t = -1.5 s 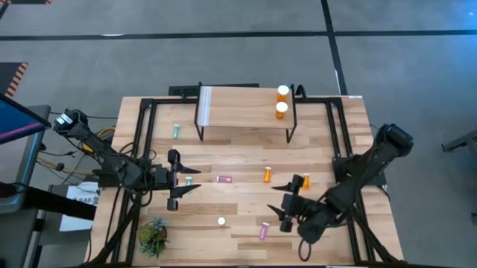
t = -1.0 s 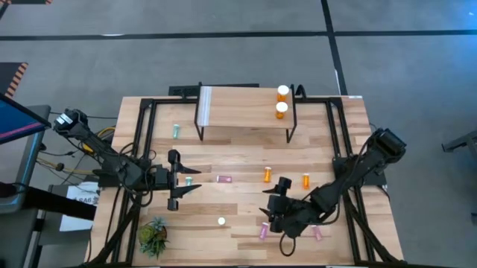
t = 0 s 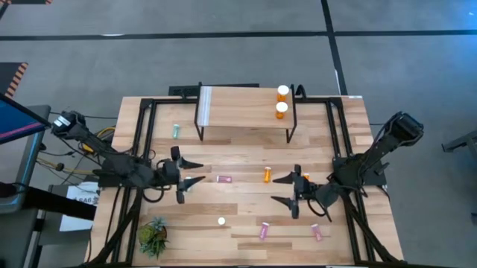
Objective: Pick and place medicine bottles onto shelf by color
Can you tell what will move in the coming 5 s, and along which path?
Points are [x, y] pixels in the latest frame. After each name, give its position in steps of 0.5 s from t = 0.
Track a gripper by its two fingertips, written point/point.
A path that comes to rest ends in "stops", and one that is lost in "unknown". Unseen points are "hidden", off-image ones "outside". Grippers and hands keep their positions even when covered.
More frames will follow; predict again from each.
green medicine bottle: [176, 131] [176, 131] [176, 131] hidden hidden hidden hidden hidden [182, 126] [192, 133] [209, 146]
robot's left gripper: [204, 165]/[206, 175] [195, 146]/[200, 152] [172, 137]/[180, 141] [168, 130]/[175, 133] [171, 132]/[178, 135] [173, 134]/[179, 137] [175, 135]/[178, 136] [171, 131]/[174, 133] [177, 130]/[179, 132] [193, 137]/[194, 141] [211, 148]/[211, 153]
robot's right gripper: [270, 196]/[272, 180] [270, 194]/[272, 179] [268, 190]/[272, 175] [269, 190]/[272, 176] [269, 190]/[272, 176] [269, 190]/[272, 176] [269, 190]/[272, 176] [269, 191]/[272, 176] [267, 188]/[270, 173] [256, 180]/[258, 163] [255, 164]/[257, 146]

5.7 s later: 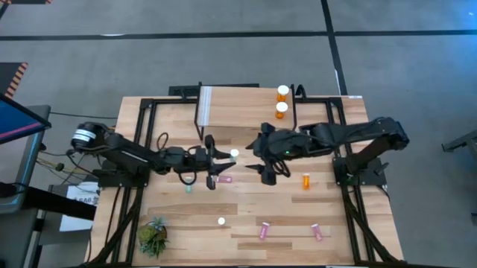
green medicine bottle: [234, 156] [238, 162] [238, 162] [238, 162] [238, 162] [238, 161] [239, 157] [248, 128] [258, 100] hidden hidden
robot's right gripper: [246, 167]/[247, 149] [245, 167]/[246, 149] [240, 169]/[241, 152] [239, 168]/[239, 155] [239, 163]/[239, 156] [240, 162]/[240, 155] [241, 158]/[241, 151] [247, 134]/[248, 127] [258, 98]/[261, 93] stops

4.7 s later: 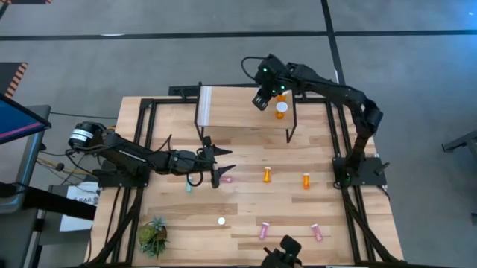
green medicine bottle: [189, 185] [189, 185] [189, 185] [189, 185] [189, 185] [189, 185] [189, 185] hidden hidden hidden [201, 178]
robot's left gripper: [232, 152]/[235, 165] [232, 152]/[235, 165] [232, 152]/[235, 165] [232, 152]/[235, 165] [224, 155]/[227, 167] [200, 177]/[205, 188] [183, 176]/[191, 183] [181, 182]/[190, 189] [182, 181]/[190, 189] [185, 184]/[189, 188] [194, 178]/[197, 182]
robot's right gripper: [258, 96]/[261, 92] [258, 95]/[262, 91] [257, 96]/[262, 90] [257, 97]/[263, 88] [269, 103]/[275, 93] [279, 153]/[282, 139] [282, 169]/[286, 155] stops

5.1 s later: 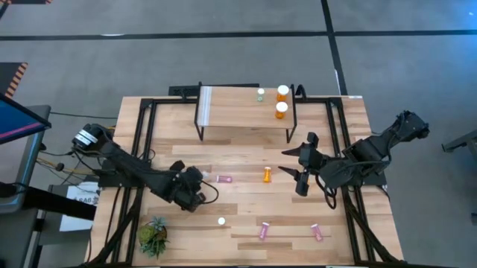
green medicine bottle: [201, 178] [221, 184] [231, 187] [232, 187] [232, 186] [232, 186] [234, 178] [241, 157] [255, 114] [260, 106] [258, 108]
robot's left gripper: [199, 177]/[201, 181] [226, 185]/[227, 190] [232, 185]/[233, 190] [232, 185]/[232, 191] [232, 185]/[232, 191] [231, 185]/[232, 190] [228, 177]/[231, 189] [219, 172]/[223, 184] stops
robot's right gripper: [279, 168]/[283, 153] [265, 178]/[267, 163] [243, 195]/[242, 180] [233, 195]/[232, 181] [234, 193]/[234, 181] [234, 190]/[234, 183] [235, 186]/[235, 178] [241, 159]/[242, 152] [253, 117]/[256, 112] [260, 106]/[264, 101] [257, 111]/[260, 107]

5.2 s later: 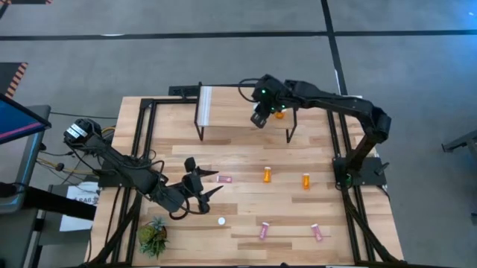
green medicine bottle: [256, 109] [259, 109] [262, 110] [267, 109] [265, 110] [263, 111] stops
robot's right gripper: [255, 111]/[259, 106] [258, 111]/[261, 106] [259, 112]/[262, 107] [267, 110]/[270, 105] [264, 109]/[267, 105] [261, 113]/[264, 108] [259, 111]/[263, 107] [259, 110]/[262, 105] [258, 112]/[263, 104] [272, 116]/[278, 107] [287, 181]/[291, 168]

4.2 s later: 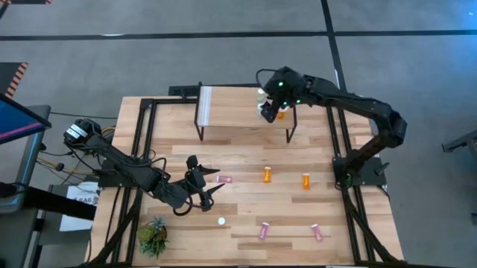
pink medicine bottle: [317, 232] [317, 232] [317, 232] [317, 232] [317, 232] hidden hidden hidden hidden [311, 220] [307, 217]
robot's left gripper: [220, 171]/[224, 183] [221, 172]/[225, 184] [229, 178]/[232, 191] [228, 179]/[232, 191] [227, 177]/[230, 189] [228, 175]/[231, 187] [229, 175]/[232, 187] [229, 176]/[232, 189] [230, 177]/[232, 189] stops
robot's right gripper: [260, 108]/[267, 99] [281, 144]/[285, 133] [291, 199]/[293, 185] [296, 206]/[299, 195] [309, 222]/[313, 214] [314, 238]/[319, 232] [316, 238]/[322, 232] [316, 224]/[321, 216] [315, 217]/[318, 209] [316, 218]/[321, 213] [314, 220]/[319, 216]

